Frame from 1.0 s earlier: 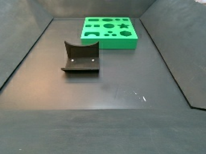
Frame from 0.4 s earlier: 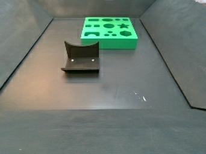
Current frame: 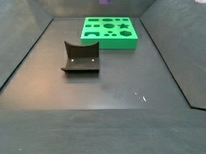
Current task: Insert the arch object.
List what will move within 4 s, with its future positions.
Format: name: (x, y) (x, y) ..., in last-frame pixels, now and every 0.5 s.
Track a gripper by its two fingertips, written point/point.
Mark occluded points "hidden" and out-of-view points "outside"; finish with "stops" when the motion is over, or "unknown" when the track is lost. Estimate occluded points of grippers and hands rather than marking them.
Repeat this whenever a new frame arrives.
purple arch peg: (104, 1) (98, 1) (93, 3) (88, 4) (88, 11) (91, 16) (90, 17) (89, 23) (90, 26)
robot gripper: outside outside outside outside outside (83, 4)/(85, 1) (81, 5)/(83, 3) (79, 16)/(82, 13) (82, 18)/(84, 15)

